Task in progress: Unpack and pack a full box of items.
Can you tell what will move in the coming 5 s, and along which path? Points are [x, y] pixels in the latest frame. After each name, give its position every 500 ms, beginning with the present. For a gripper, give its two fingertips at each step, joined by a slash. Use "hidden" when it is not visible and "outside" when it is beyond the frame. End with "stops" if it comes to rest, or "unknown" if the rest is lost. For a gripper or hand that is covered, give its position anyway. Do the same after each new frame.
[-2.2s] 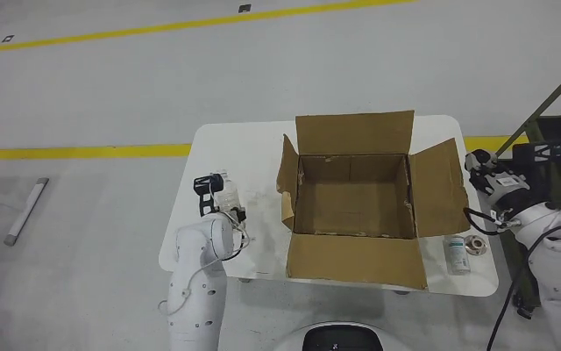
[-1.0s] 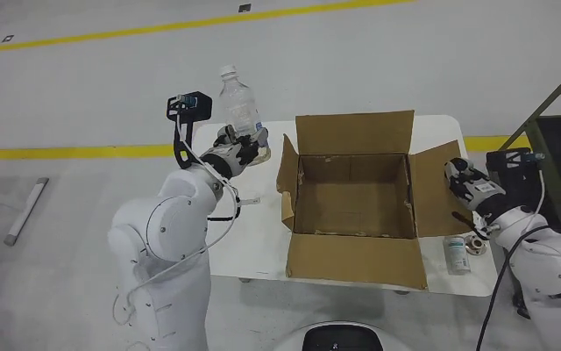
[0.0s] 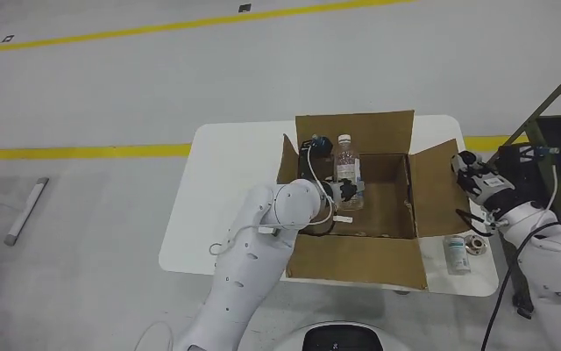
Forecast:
clear plastic water bottle: [348, 175] [350, 179] [344, 197] [341, 204] [341, 208] stops
robot's left gripper: [339, 187]/[364, 186] [340, 192]/[365, 190] [336, 212]/[361, 209] [333, 218]/[357, 215] [317, 220]/[364, 212] [330, 195]/[383, 195] [330, 183]/[387, 189] stops
robot's right gripper: [452, 156]/[452, 156] [441, 159]/[442, 159] [437, 159]/[437, 159] [441, 157]/[442, 157] [443, 157]/[444, 156] [502, 154]/[502, 154] [464, 225]/[484, 222] [448, 235]/[500, 229] [432, 245]/[473, 240] [429, 248]/[466, 244] [439, 245]/[450, 244]

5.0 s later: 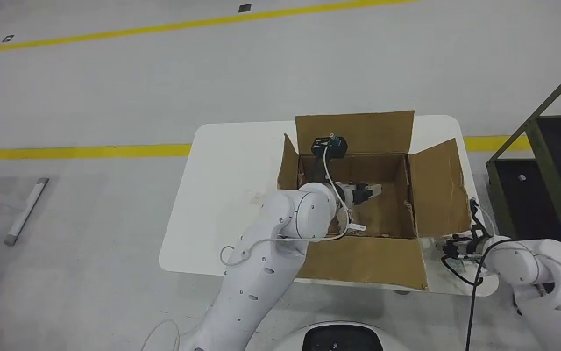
clear plastic water bottle: [345, 209] [345, 209] [345, 209] [345, 209] [342, 209] [327, 211] stops
small white spray bottle: [455, 249] [487, 192] [446, 182] [372, 199] [362, 206] [349, 211] [342, 216] [352, 216] [348, 216] stops
robot's left gripper: [327, 185]/[384, 190] [303, 173]/[360, 174] [262, 173]/[318, 165] [252, 176]/[308, 166] stops
robot's right gripper: [439, 245]/[450, 244] [481, 185]/[491, 187] [426, 172]/[431, 171] [361, 199]/[370, 197] [355, 202]/[366, 200] [341, 211]/[351, 208] [328, 213]/[348, 208] [336, 197]/[360, 191] [434, 148]/[434, 148] [533, 184]/[543, 183] [491, 236]/[520, 230]

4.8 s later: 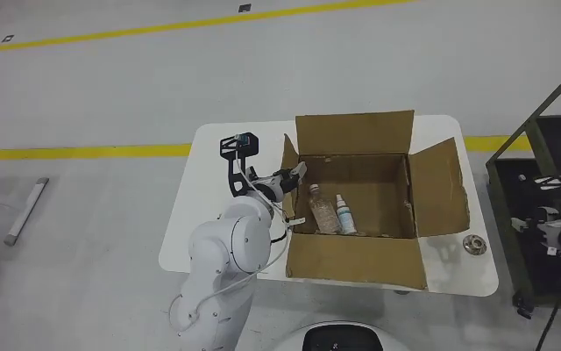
round metal flange: [475, 245] [475, 245] [475, 245] [475, 245] [475, 245] [475, 245] [475, 245] [475, 239] [480, 194] [454, 156] [372, 191]
robot's right gripper: [508, 222]/[540, 217] [471, 243]/[495, 237] [465, 239]/[492, 232] [460, 245]/[491, 238] [459, 247]/[505, 237] [465, 245]/[492, 239] [465, 245]/[488, 241] [469, 245]/[482, 242] [474, 190]/[481, 190] [457, 139]/[464, 138] [369, 191]/[375, 188]

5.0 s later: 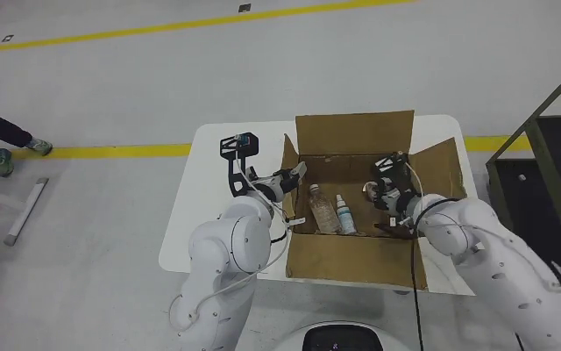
round metal flange: [372, 191] [360, 201] stops
robot's left gripper: [252, 176]/[308, 166] [252, 176]/[308, 166] [252, 176]/[308, 166] [252, 176]/[308, 166] [252, 176]/[308, 166] [251, 177]/[306, 167] [248, 176]/[268, 171] [291, 183]/[292, 183] [324, 192]/[324, 192] [328, 199]/[328, 199] [323, 199]/[324, 199]
robot's right gripper: [369, 191]/[375, 188] [355, 199]/[361, 196] [346, 186]/[361, 180] [429, 125]/[429, 125] [500, 149]/[500, 149] [426, 170]/[426, 170] [387, 192]/[388, 192] [427, 149]/[427, 149] [422, 128]/[422, 129] [408, 120]/[408, 120] [402, 120]/[402, 121]

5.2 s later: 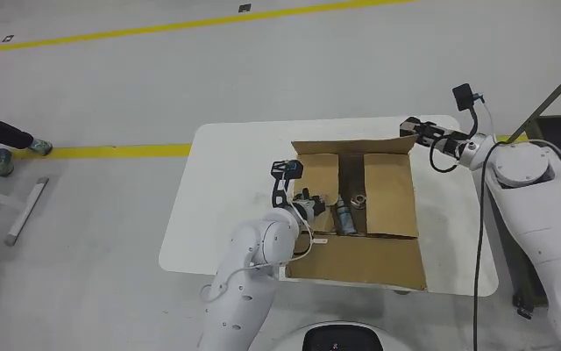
robot's left gripper: [306, 197]/[329, 197] [280, 198]/[330, 198] [280, 194]/[331, 201] [271, 194]/[323, 206] [257, 200]/[311, 219] [230, 242]/[282, 261] [262, 241]/[313, 268] [263, 198]/[318, 219] [274, 190]/[324, 210] [273, 188]/[322, 207] [265, 192]/[314, 210]
robot's right gripper: [399, 124]/[399, 124] [391, 153]/[391, 153] [387, 169]/[388, 169] [391, 175]/[391, 175] [388, 179]/[389, 179] [384, 180]/[384, 179] [382, 178]/[382, 178] [391, 162]/[391, 162] [389, 167]/[389, 166] [386, 157]/[386, 157] [365, 187]/[365, 187]

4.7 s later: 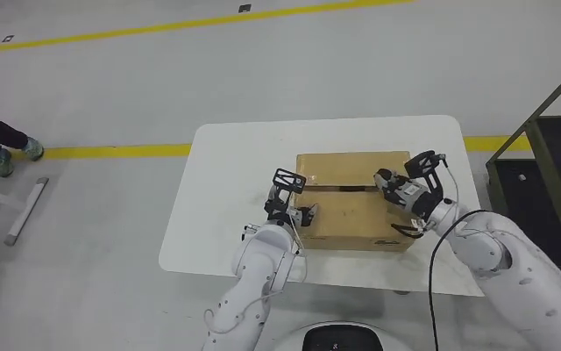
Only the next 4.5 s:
robot's left gripper: [271, 190]/[320, 208] [255, 201]/[305, 216] [246, 204]/[296, 215] [241, 209]/[288, 221] [247, 208]/[293, 222] [256, 203]/[301, 220] [251, 196]/[295, 207] [249, 179]/[296, 188] [252, 159]/[303, 168] [234, 162]/[285, 162]
robot's right gripper: [372, 175]/[373, 175] [363, 187]/[364, 186] [367, 178]/[367, 178] [368, 177]/[368, 176] [368, 176]/[368, 176] [369, 176]/[369, 176] [366, 182]/[366, 182] [365, 179]/[365, 179] [367, 172]/[368, 172] [370, 169]/[370, 169]

